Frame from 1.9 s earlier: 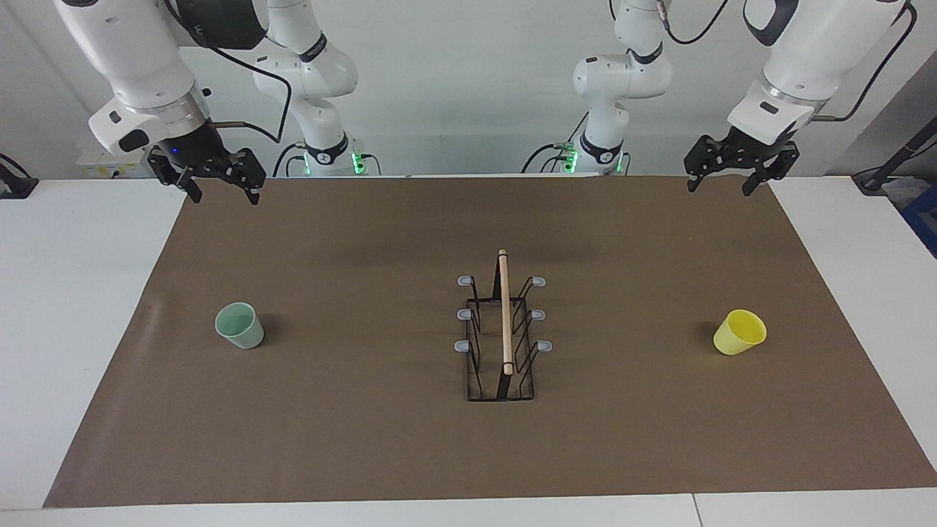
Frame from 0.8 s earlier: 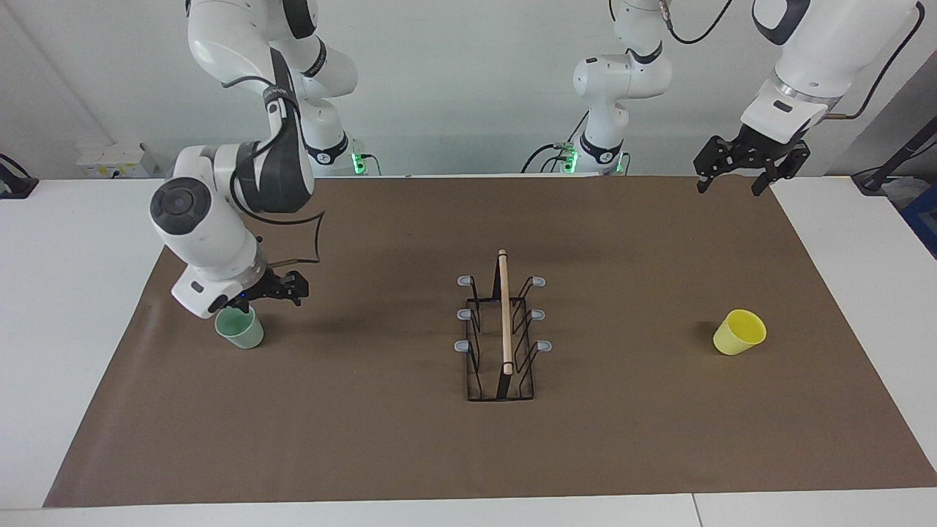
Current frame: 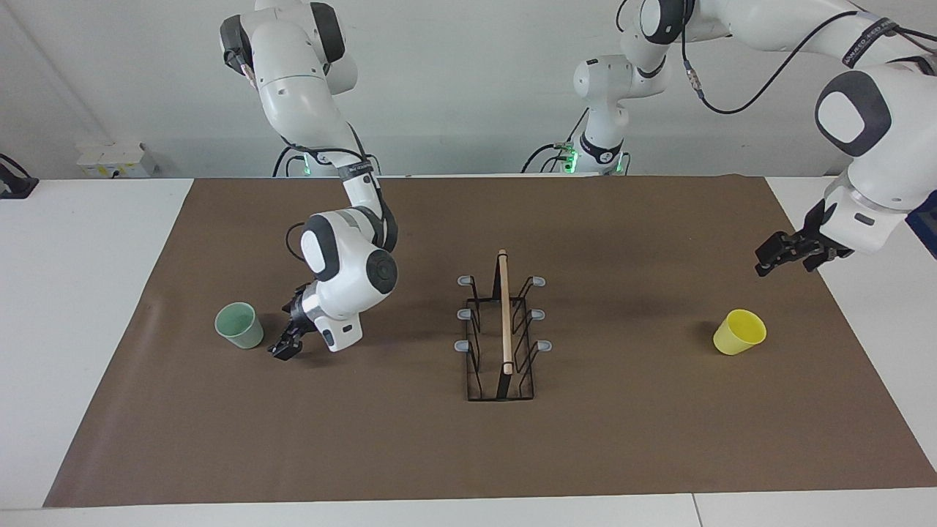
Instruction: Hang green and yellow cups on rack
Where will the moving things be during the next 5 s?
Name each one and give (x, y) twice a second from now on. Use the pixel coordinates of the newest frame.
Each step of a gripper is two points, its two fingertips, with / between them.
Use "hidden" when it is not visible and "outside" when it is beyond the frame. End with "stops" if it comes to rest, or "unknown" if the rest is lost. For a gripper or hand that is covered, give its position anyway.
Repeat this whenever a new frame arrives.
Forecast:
green cup: (239, 325) (239, 325) (239, 325) (239, 325) (239, 325) (237, 324) (241, 316) (266, 301) (308, 292) (343, 295) (374, 287)
yellow cup: (739, 332) (739, 332) (739, 332) (739, 332) (739, 332) (739, 332) (739, 332) (736, 334) (706, 346) (726, 335) (745, 313)
robot's left gripper: (762, 272)/(807, 267) (783, 323)/(817, 306) (806, 352)/(814, 320) (809, 373)/(803, 338) (814, 363)/(789, 327) (783, 349)/(750, 317) (758, 350)/(725, 320) (743, 360)/(708, 330) (716, 367)/(689, 343) (738, 360)/(711, 339) (756, 336)/(735, 316)
robot's right gripper: (271, 350)/(285, 312) (268, 340)/(267, 303) (256, 338)/(257, 303) (252, 347)/(249, 312) (241, 351)/(237, 316) (240, 347)/(236, 322) (238, 341)/(241, 316) (261, 321)/(277, 299) (295, 307)/(319, 285) (334, 312)/(359, 289) (377, 308)/(398, 280)

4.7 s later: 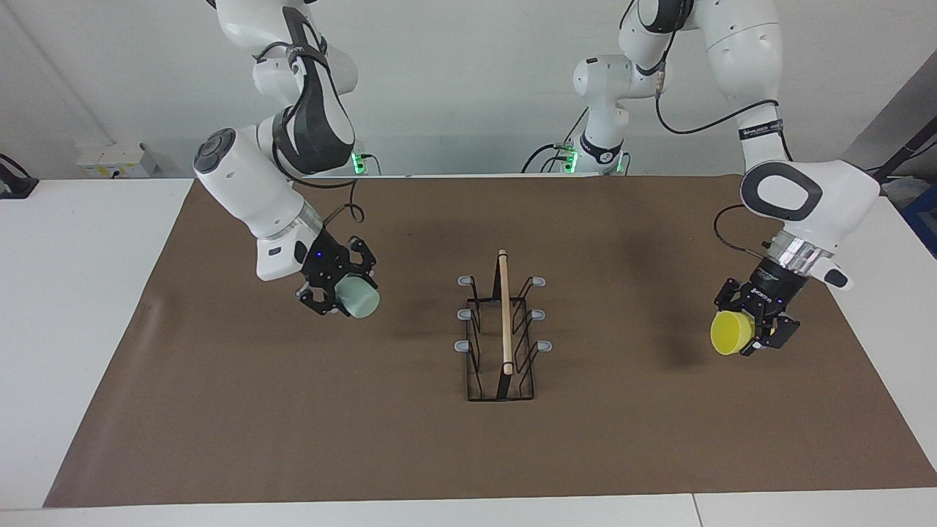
green cup: (354, 296) (384, 282) (396, 270) (424, 264) (447, 266) (458, 273) (466, 280) (469, 286) stops
yellow cup: (733, 331) (750, 304) (693, 282) (634, 275) (581, 267) (560, 270) (546, 275) (540, 281) (535, 292) stops
robot's left gripper: (745, 355)/(719, 333) (750, 327)/(735, 308) (679, 304)/(689, 287) (611, 293)/(636, 280) (561, 287)/(589, 276) (545, 287)/(572, 276) (528, 295)/(553, 284) (525, 295)/(558, 280) (550, 297)/(585, 280) (587, 310)/(626, 294) (627, 309)/(671, 295)
robot's right gripper: (349, 313)/(373, 288) (386, 304)/(405, 274) (399, 295)/(418, 263) (431, 286)/(450, 254) (452, 287)/(471, 257) (464, 297)/(479, 267) (471, 296)/(486, 267) (470, 306)/(485, 278) (464, 310)/(484, 272) (450, 300)/(476, 261) (423, 290)/(454, 256)

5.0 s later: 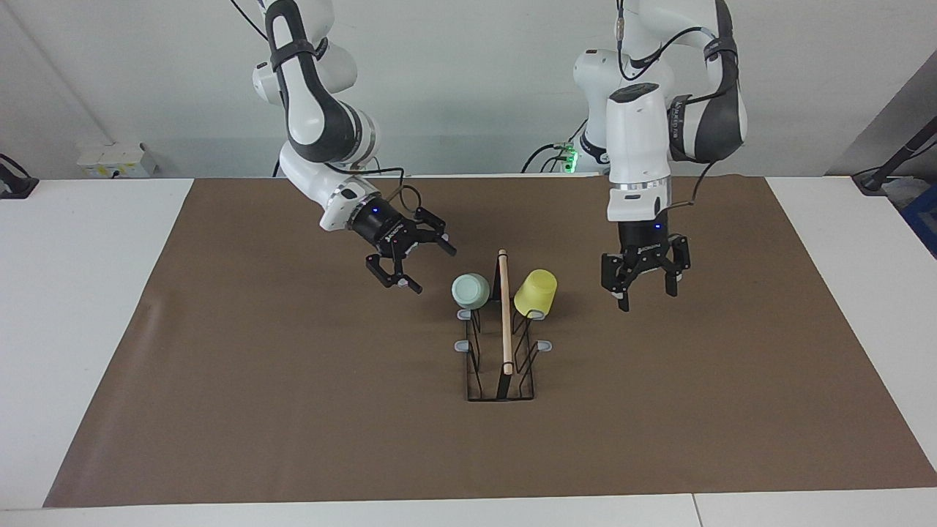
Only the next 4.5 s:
robot's left gripper: (627, 309)/(671, 295) (678, 281)/(724, 273) (728, 235)/(776, 237) (731, 219)/(780, 223) (717, 200)/(767, 206) (697, 188)/(749, 195) (697, 190)/(749, 196) (704, 190)/(756, 196) stops
robot's right gripper: (423, 290)/(454, 256) (369, 304)/(396, 276) (324, 316)/(340, 289) (285, 315)/(303, 283) (267, 292)/(306, 264) (261, 244)/(311, 237) (206, 200)/(258, 202) (192, 199)/(243, 203) (201, 192)/(252, 195) (204, 186)/(256, 188)

